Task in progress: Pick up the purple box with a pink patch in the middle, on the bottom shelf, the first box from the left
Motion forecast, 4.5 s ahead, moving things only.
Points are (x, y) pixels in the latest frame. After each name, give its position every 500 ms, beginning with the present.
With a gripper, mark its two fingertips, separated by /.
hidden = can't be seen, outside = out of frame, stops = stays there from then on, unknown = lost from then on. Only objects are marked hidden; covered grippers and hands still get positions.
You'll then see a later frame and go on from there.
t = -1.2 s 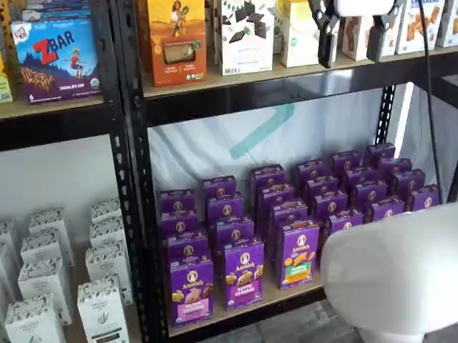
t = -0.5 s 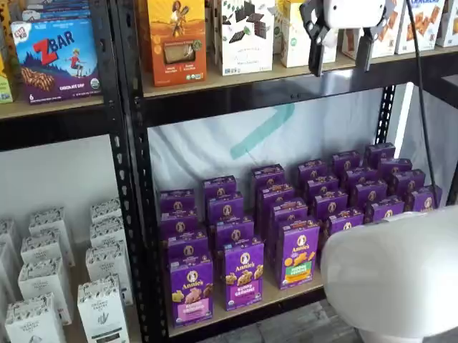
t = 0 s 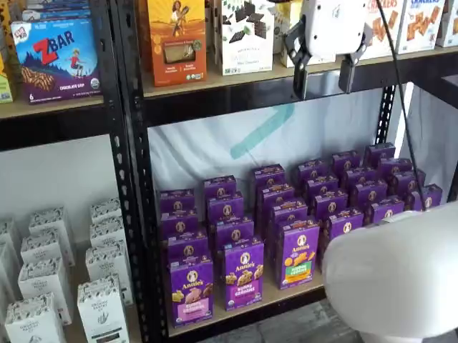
robot gripper: (303, 99)/(348, 93) (290, 130)/(333, 123) (278, 161)/(319, 153) (260, 194)/(299, 187) (249, 215)/(286, 208) (243, 227)/(279, 220) (238, 239)/(273, 232) (231, 255)/(266, 247) (222, 265)/(256, 258) (213, 265)/(246, 258)

